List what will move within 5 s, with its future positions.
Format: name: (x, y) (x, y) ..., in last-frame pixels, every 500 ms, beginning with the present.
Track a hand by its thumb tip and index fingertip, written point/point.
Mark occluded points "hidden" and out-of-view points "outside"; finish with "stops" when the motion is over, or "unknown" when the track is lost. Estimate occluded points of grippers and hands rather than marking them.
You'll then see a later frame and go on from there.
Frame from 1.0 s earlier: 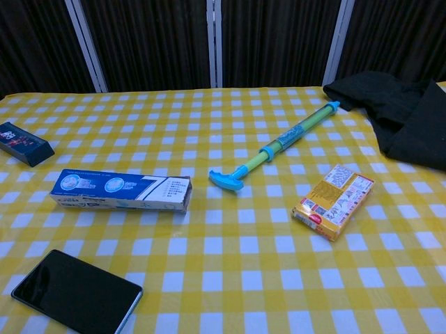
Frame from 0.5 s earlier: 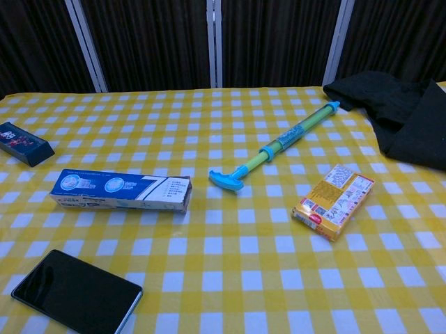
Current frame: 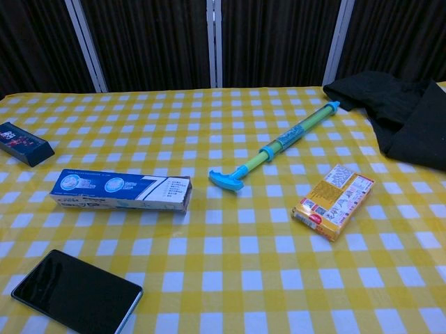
blue and white toothpaste box: (121, 191) (121, 191) (121, 191) (121, 191) (119, 194) (115, 170) (106, 87) (115, 19) (131, 7) (124, 35) (121, 155)
toothpaste tube: hidden hidden hidden hidden hidden hidden (159, 135) (183, 126) (150, 160) (144, 162) (144, 162)
five-fingered robot hand: outside (0, 172)/(17, 118) (40, 196)/(79, 146) (75, 210)/(110, 167) (86, 211)/(109, 178) (82, 180)/(102, 148) (77, 90)/(93, 49) outside outside (73, 28)/(94, 0) (93, 152)/(136, 64)

